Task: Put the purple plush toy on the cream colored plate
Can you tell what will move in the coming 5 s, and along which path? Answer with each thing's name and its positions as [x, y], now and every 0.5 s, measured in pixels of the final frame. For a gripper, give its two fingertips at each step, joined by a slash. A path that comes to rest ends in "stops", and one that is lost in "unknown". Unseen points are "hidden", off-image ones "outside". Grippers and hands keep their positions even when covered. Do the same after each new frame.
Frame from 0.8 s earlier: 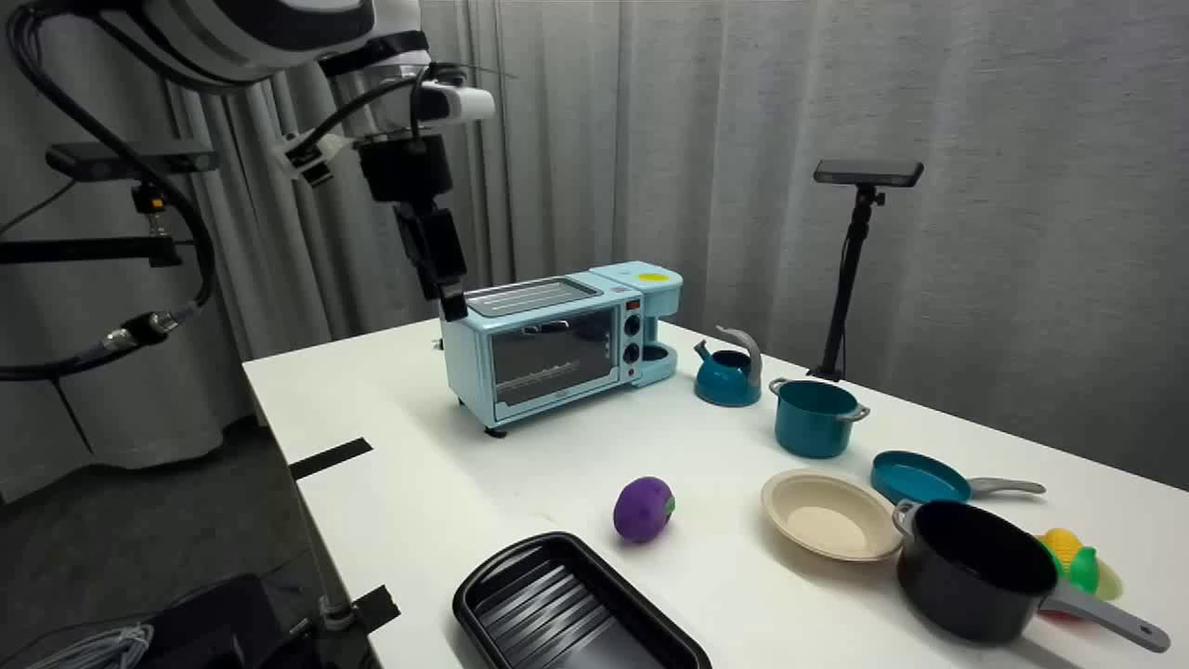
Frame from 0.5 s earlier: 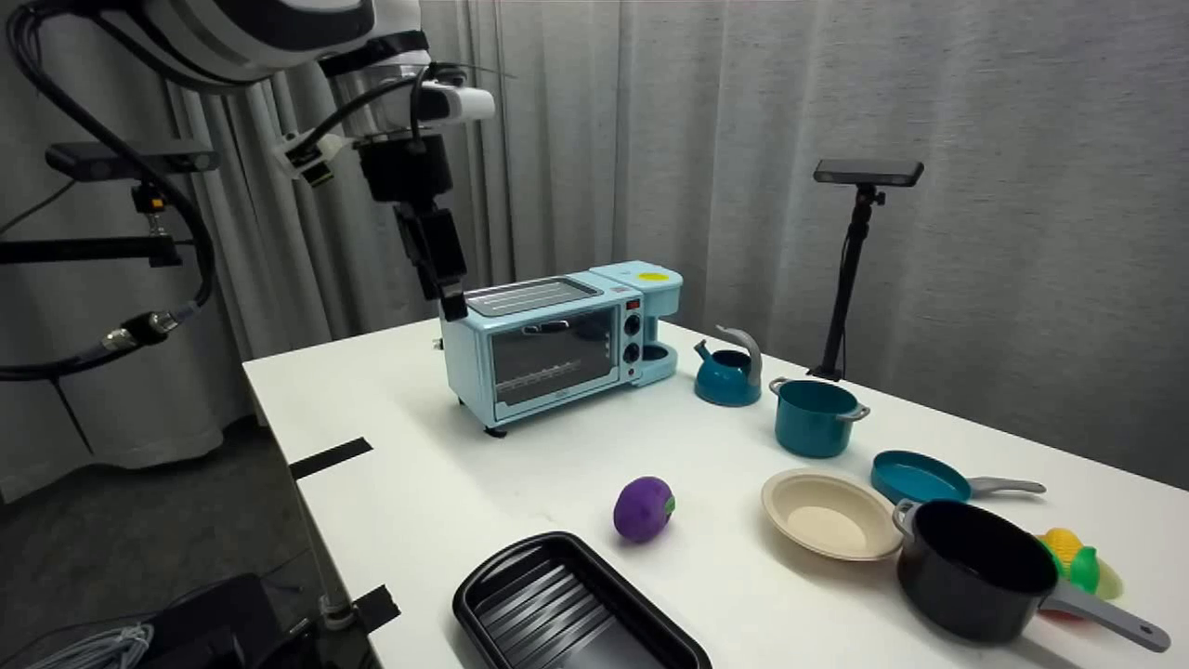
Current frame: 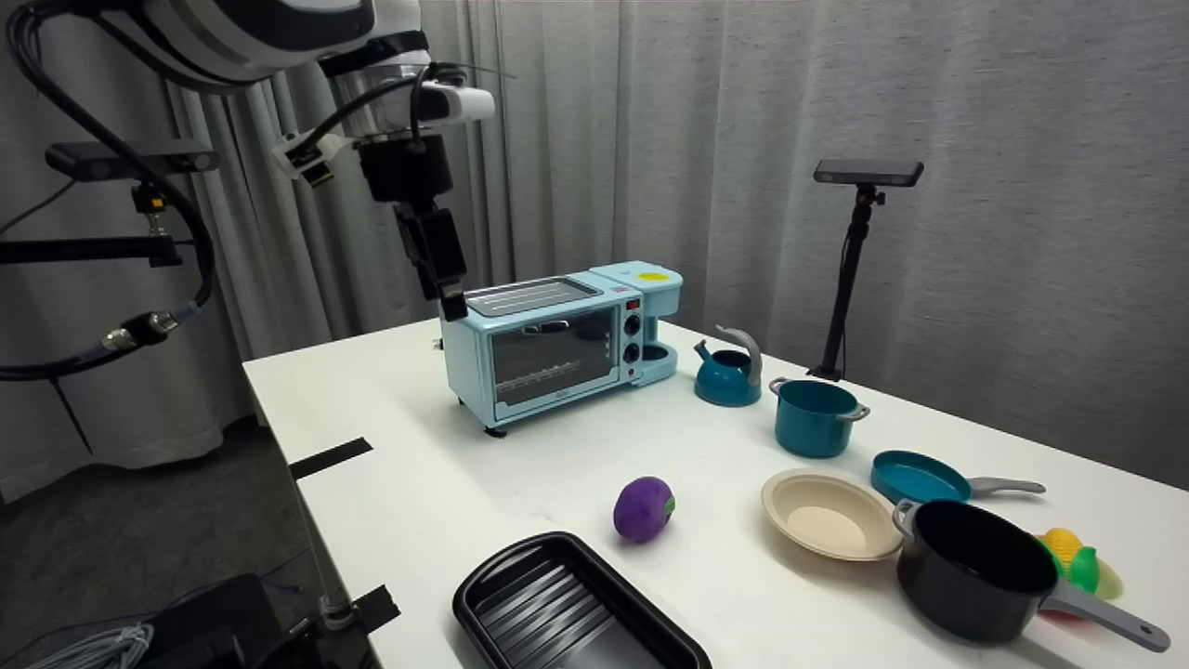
gripper: [458, 315]/[438, 297] [458, 315]/[438, 297] [458, 315]/[438, 297] [459, 318]/[438, 300] [470, 343]/[447, 324] [518, 378]/[488, 361] [593, 402]/[559, 384] [634, 438]/[599, 416] [643, 486]/[607, 463] [658, 518]/[625, 499] [661, 509]/[646, 500]

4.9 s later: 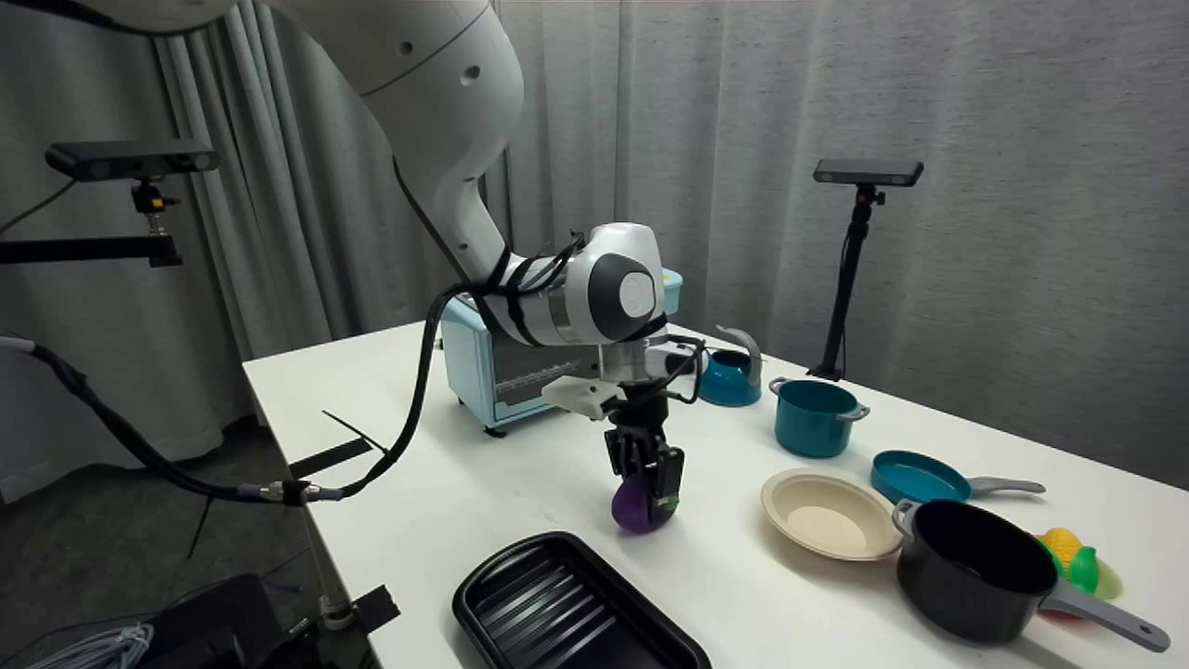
purple plush eggplant: [643, 504] [688, 463] [734, 422] [780, 388] [831, 433] [834, 488] [831, 502] stops
gripper: [657, 520]/[639, 509] [689, 453]/[678, 447] [728, 388]/[717, 384] [795, 404]/[782, 399] [849, 450]/[835, 446] [848, 509]/[834, 502] [850, 523]/[817, 507] [868, 492]/[819, 471] [886, 437]/[835, 418] [900, 390]/[847, 374] [900, 389]/[847, 372]

